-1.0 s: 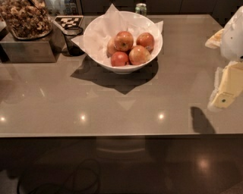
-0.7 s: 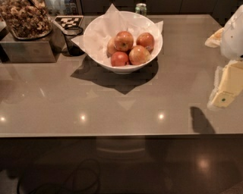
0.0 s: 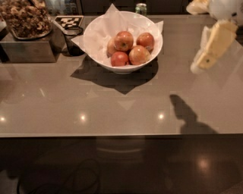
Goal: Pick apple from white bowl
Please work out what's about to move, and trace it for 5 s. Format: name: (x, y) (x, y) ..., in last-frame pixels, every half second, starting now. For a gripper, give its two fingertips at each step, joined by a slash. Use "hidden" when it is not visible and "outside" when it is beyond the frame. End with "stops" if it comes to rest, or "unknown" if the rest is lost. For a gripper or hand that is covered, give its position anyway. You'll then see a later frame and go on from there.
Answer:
robot gripper with yellow fingers: (195, 70)/(189, 9) (189, 46)/(184, 2) (179, 38)/(177, 0) (166, 37)/(168, 0) (154, 37)/(159, 0) (150, 39)/(155, 2) (146, 41)/(152, 4) (140, 43)/(146, 7) (131, 47)/(136, 13) (126, 50)/(129, 18) (123, 54)/(125, 24)

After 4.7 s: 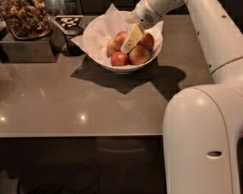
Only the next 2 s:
robot gripper with yellow fingers: (124, 51)/(126, 20) (122, 55)/(125, 25) (120, 54)/(124, 30) (119, 51)/(123, 32) (118, 49)/(122, 32)

